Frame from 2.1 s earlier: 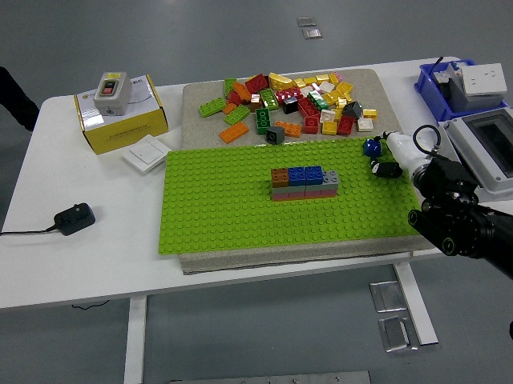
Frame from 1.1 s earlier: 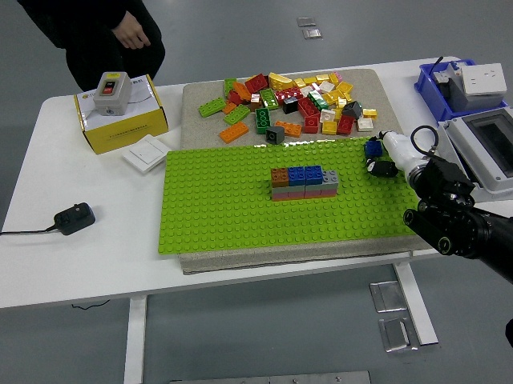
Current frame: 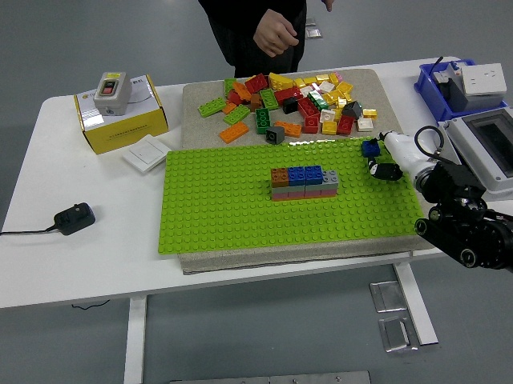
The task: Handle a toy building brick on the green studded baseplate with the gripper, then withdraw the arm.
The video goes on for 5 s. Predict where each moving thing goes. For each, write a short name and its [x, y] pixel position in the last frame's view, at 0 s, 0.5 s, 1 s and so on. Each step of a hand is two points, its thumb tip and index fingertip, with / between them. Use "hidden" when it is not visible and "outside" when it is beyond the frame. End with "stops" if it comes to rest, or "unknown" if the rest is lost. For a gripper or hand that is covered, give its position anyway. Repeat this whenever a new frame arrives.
blue square brick: [370, 149] [370, 149] [372, 152] [368, 159] [368, 160] [368, 161] [371, 161] [375, 156] [372, 151] [352, 159] [334, 169]
red square brick: [311, 125] [311, 125] [311, 125] hidden [311, 125] [311, 125] [311, 125] [312, 124] [324, 119] [342, 112] hidden
dark gray brick: [353, 110] [353, 110] [353, 110] [353, 110] [351, 109] [345, 96] [341, 90] [340, 90] [340, 90] [340, 90] hidden
white and black robot hand: [370, 158]/[373, 140] [369, 156]/[368, 134] [397, 144]/[400, 126] [389, 156]/[393, 132] [370, 168]/[372, 141] [364, 170]/[367, 149] [366, 169]/[369, 151] [369, 163]/[373, 145] [364, 157]/[370, 140] [346, 168]/[349, 147] [330, 180]/[329, 158]
human hand on the left: [296, 34]/[297, 44] [362, 134]/[366, 155] [363, 136]/[367, 152] [353, 119]/[353, 138] [354, 96]/[355, 116] [344, 89]/[348, 103] [339, 82]/[344, 96] [330, 96]/[335, 110] [329, 109]/[333, 126] [362, 119]/[364, 137] [373, 132]/[374, 145]
human hand on the right: [324, 2]/[329, 10] [343, 4]/[345, 10] outside outside [353, 8]/[355, 14] [353, 8]/[355, 15] [353, 9]/[355, 15] [353, 9]/[355, 16] [353, 10]/[355, 16] outside outside

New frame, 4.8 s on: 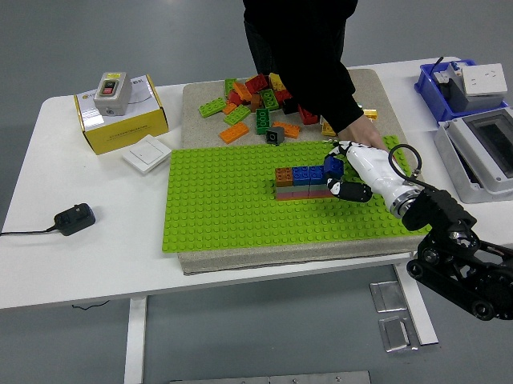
dark green long brick: hidden hidden [317, 101] [317, 101] [317, 101] [317, 101] [317, 101] [317, 101] [317, 101] [316, 98] [351, 102]
human hand on the left: [383, 149]/[386, 161] [358, 107]/[355, 122] [258, 50]/[254, 58] outside [183, 23]/[177, 28] [201, 38]/[197, 43] [202, 35]/[198, 41] [200, 40]/[196, 45] stops
human hand on the right: outside outside [352, 38]/[358, 33] [326, 43]/[334, 44] [287, 70]/[291, 77] [290, 77]/[297, 81] [277, 76]/[283, 83] [273, 75]/[282, 83] [295, 82]/[308, 86] [307, 89]/[325, 109] [341, 93]/[366, 105]

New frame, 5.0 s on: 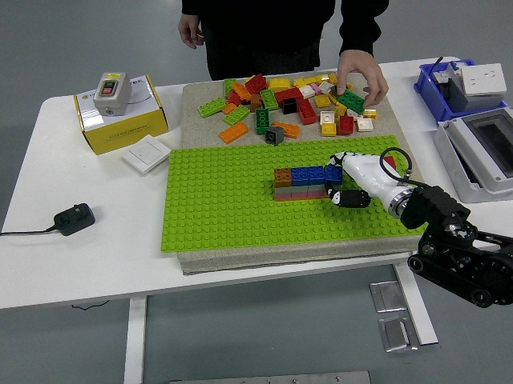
red square brick: [388, 165] [388, 165] [388, 165] [388, 165] [389, 172] [390, 175] [390, 175] [390, 175] [390, 175] [390, 175] hidden
dark green long brick: [351, 102] [380, 142] [375, 143] [375, 143] [375, 143] [375, 143] [380, 150] [383, 156] stops
white and black robot hand: [328, 186]/[327, 164] [328, 186]/[327, 164] [329, 185]/[328, 163] [328, 184]/[327, 163] [328, 183]/[328, 163] [329, 183]/[328, 162] [329, 182]/[328, 162] [329, 182]/[327, 162] [328, 182]/[323, 161] [328, 180]/[322, 158] [321, 177]/[317, 145]
human hand on the left: [199, 43]/[195, 49] [200, 42]/[196, 47] [200, 41]/[196, 46] [200, 38]/[196, 43] [203, 35]/[199, 41] [203, 35]/[199, 41] [203, 35]/[199, 40] [205, 33]/[201, 38] [207, 29]/[204, 35] outside outside
human hand on the right: [341, 93]/[366, 105] [362, 136]/[390, 133] [354, 139]/[394, 139] [372, 154]/[403, 162] [380, 157]/[406, 164] [382, 142]/[399, 154] [385, 139]/[395, 156] [389, 144]/[400, 160] [377, 122]/[397, 134] [306, 37]/[315, 41] [174, 62]/[180, 67]

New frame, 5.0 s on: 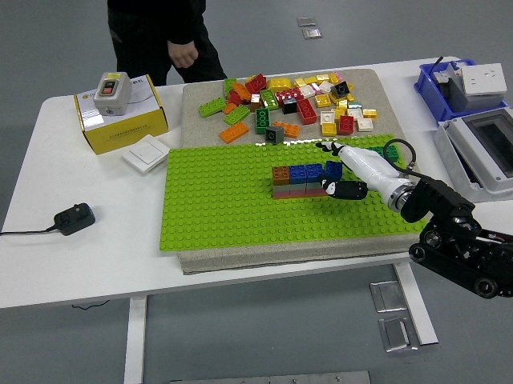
white and black robot hand: [321, 177]/[317, 145] [335, 138]/[336, 102] [341, 145]/[349, 142] [335, 163]/[340, 160] [330, 172]/[333, 168] [325, 172]/[329, 169] [327, 174]/[327, 171] [323, 171]/[324, 168] [329, 144]/[329, 140] [396, 161]/[400, 142] [423, 173]/[426, 156]

